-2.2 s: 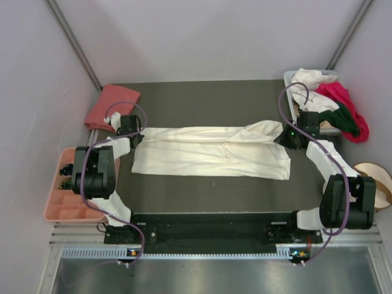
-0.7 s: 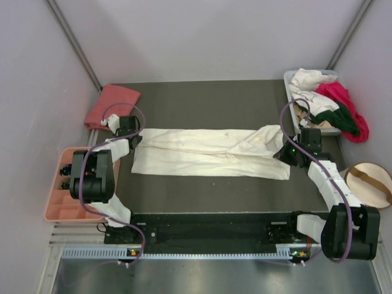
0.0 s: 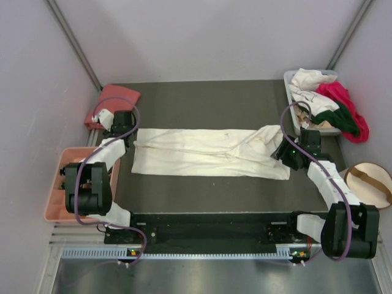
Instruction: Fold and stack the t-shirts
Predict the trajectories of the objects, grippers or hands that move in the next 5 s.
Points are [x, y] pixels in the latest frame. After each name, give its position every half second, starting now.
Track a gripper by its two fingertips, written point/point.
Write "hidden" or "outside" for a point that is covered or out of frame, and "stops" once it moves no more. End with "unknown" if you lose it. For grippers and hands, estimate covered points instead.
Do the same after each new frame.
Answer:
robot's left gripper: [122, 139]/[129, 130] [132, 131]/[139, 125] [138, 130]/[142, 126] [139, 127]/[140, 126] [137, 129]/[146, 122] [171, 109]/[183, 107] [208, 119]/[222, 124] [224, 119]/[235, 126] [235, 125]/[244, 134] [239, 131]/[240, 133] [239, 129]/[239, 129]
robot's right gripper: [273, 156]/[283, 162] [269, 142]/[280, 149] [268, 135]/[279, 143] [267, 136]/[279, 143] [267, 135]/[279, 143] [268, 136]/[280, 144] [265, 144]/[277, 152] [265, 146]/[277, 154] [265, 148]/[278, 156] [265, 149]/[278, 157] [265, 151]/[278, 159]

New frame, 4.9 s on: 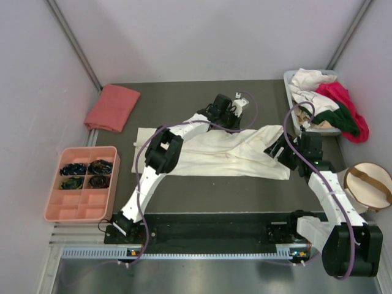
cream white t-shirt: [214, 153] [202, 145] [190, 136] [179, 128] [176, 128] [174, 129] [172, 129] [178, 135] [193, 146] [206, 150] [212, 153]
robot's left gripper: [239, 131]/[239, 131] [228, 116]/[228, 116] [185, 99]/[185, 99] [171, 98]/[171, 98] [167, 99]/[167, 99] [162, 102]/[162, 102] [159, 104]/[159, 104] [162, 106]/[162, 106] [178, 114]/[178, 114] [184, 118]/[184, 118] [183, 120]/[183, 120]
robot's right gripper: [265, 151]/[278, 159] [265, 151]/[277, 159] [246, 159]/[257, 166] [203, 158]/[215, 163] [183, 150]/[195, 155] [181, 153]/[186, 155] [182, 154]/[182, 154] [195, 159]/[195, 159] [216, 166]/[216, 166] [237, 170]/[237, 170] [246, 171]/[246, 171]

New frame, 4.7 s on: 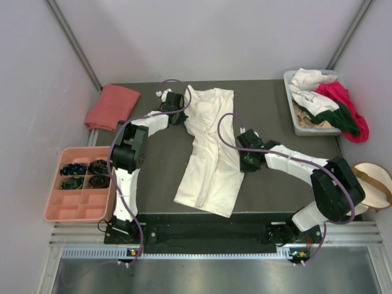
robot's left gripper: [183, 120]/[183, 120] [182, 121]/[184, 120] [163, 143]/[180, 134] [168, 173]/[186, 168] [176, 182]/[191, 179] [186, 193]/[186, 193] [186, 206]/[187, 206] [182, 165]/[204, 162] [173, 130]/[190, 127] [176, 111]/[190, 108] [178, 104]/[192, 102]
robot's right gripper: [244, 170]/[244, 170] [244, 173]/[250, 173] [238, 168]/[252, 168] [235, 167]/[248, 167] [235, 166]/[248, 167] [236, 168]/[249, 168] [236, 168]/[249, 168] [233, 145]/[246, 147] [232, 115]/[243, 119] [232, 106]/[242, 111] [229, 104]/[238, 109]

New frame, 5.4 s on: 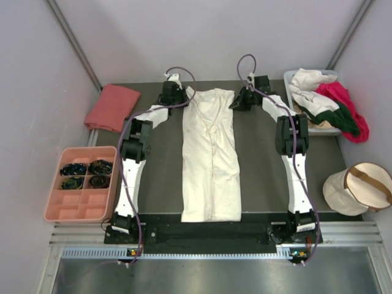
robot's left gripper: [184, 101]/[188, 100] [189, 100]/[189, 100] [190, 98]/[195, 97] [173, 108]/[186, 104] [166, 120]/[180, 114] [168, 121]/[180, 115] stops
robot's right gripper: [229, 108]/[230, 108] [230, 105]/[230, 105] [235, 98]/[238, 102] [245, 100]/[252, 105] [212, 110]/[222, 108] [211, 112]/[222, 108] [211, 113]/[221, 110] [206, 116]/[216, 112] [207, 115]/[212, 113] [210, 116]/[210, 116] [213, 114]/[216, 113]

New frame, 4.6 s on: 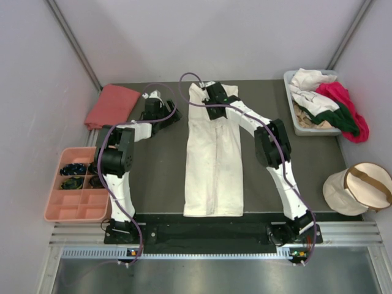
robot's right gripper: [211, 117]/[211, 117] [211, 114]/[217, 112] [204, 109]/[212, 106] [205, 117]/[212, 114] [208, 116]/[209, 116] [209, 116]/[209, 116] [209, 111]/[209, 111] stops

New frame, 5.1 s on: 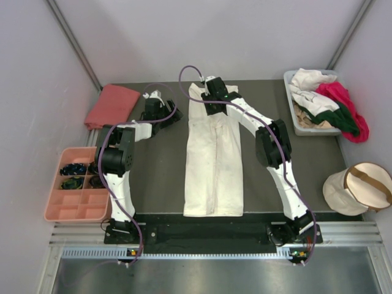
robot's left gripper: [172, 121]/[183, 115] [172, 121]/[183, 115] [172, 121]/[183, 115] [172, 121]/[183, 115] [172, 121]/[183, 115] [172, 121]/[183, 115] [172, 121]/[183, 115] [172, 121]/[184, 115] [172, 121]/[184, 115] [177, 111]/[188, 105] [181, 109]/[192, 104]
robot's right gripper: [207, 112]/[210, 111] [207, 113]/[210, 111] [207, 113]/[210, 111] [207, 115]/[210, 114] [210, 117]/[210, 117] [224, 114]/[224, 114] [229, 112]/[229, 112] [232, 115]/[232, 115] [231, 124]/[241, 124] [242, 107]/[254, 109] [238, 112]/[251, 114]

